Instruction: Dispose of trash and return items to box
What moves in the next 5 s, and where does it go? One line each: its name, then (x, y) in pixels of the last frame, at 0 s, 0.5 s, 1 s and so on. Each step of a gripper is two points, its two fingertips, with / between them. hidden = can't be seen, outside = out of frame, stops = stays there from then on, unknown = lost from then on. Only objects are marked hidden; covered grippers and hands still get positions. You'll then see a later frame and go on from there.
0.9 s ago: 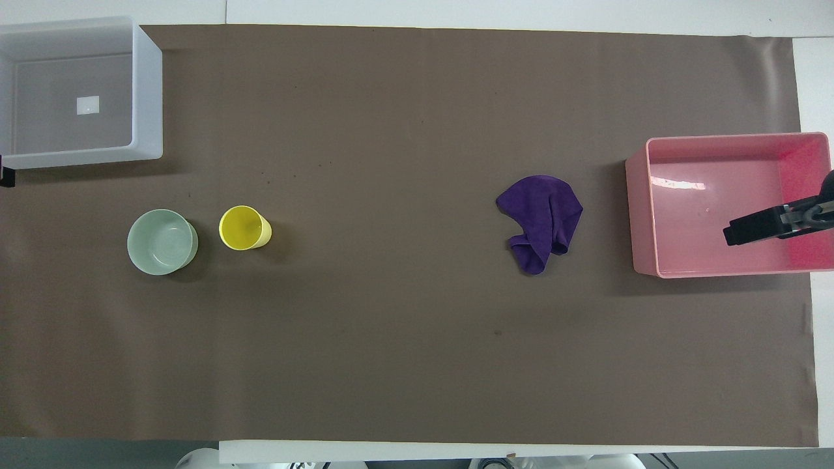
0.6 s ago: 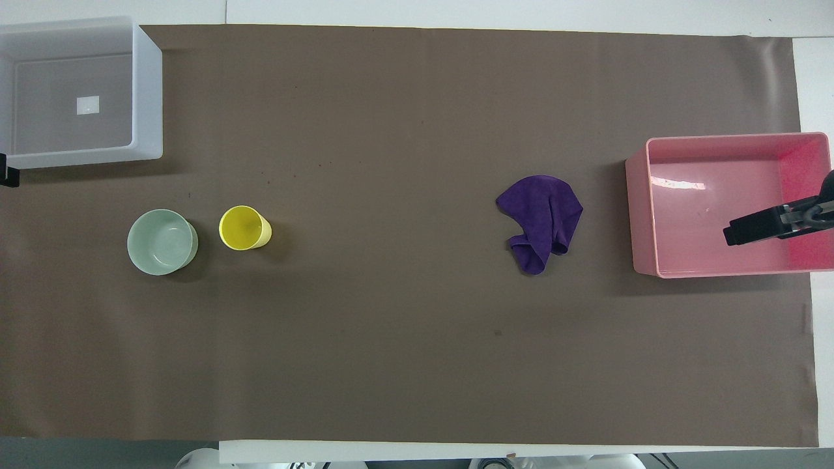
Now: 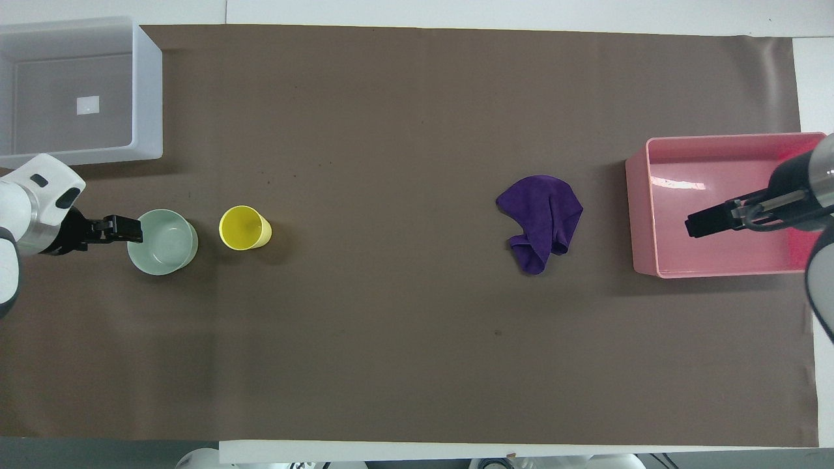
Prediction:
pale green bowl: (163, 242) (163, 242) (163, 241) (98, 143) (72, 87) (85, 82) stops
yellow cup: (245, 228) (245, 228) (245, 228) (245, 228) (245, 228) (245, 228) (245, 228) (245, 228) (242, 230) (180, 160) (89, 89)
purple cloth: (541, 219) (541, 219) (541, 219) (541, 215) (553, 205) (609, 199) (710, 212) (719, 213) (697, 213) stops
robot's left gripper: (135, 234)/(83, 241) (150, 246)/(130, 250) (131, 244)/(129, 245) (60, 162)/(58, 162) (41, 90)/(39, 91) (64, 94)/(44, 104) (103, 138)/(53, 156) (219, 216)/(170, 228) (232, 234)/(212, 240) (182, 183)/(181, 184) (31, 76)/(30, 77)
robot's right gripper: (757, 210)/(692, 227) (632, 197)/(580, 213) (587, 201)/(541, 215) (556, 208)/(534, 214) (554, 198)/(549, 199) (611, 188)/(605, 189) (738, 202)/(731, 203) (734, 202)/(728, 203) (720, 200)/(708, 203) (744, 187)/(696, 200) (726, 204)/(670, 212)

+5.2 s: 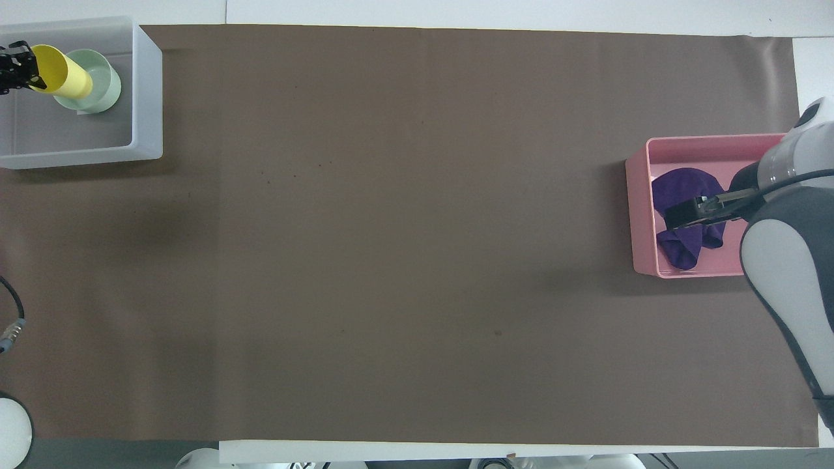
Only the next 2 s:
yellow cup: (59, 73) (80, 79) stops
robot's left gripper: (37, 79)/(36, 80) (69, 78)/(51, 87) (61, 107)/(8, 126) (42, 199)/outside (29, 188)/outside
robot's right gripper: (729, 213)/(670, 222) (791, 229)/(720, 241) (810, 236)/(735, 248) (804, 224)/(731, 236) (803, 224)/(729, 236)

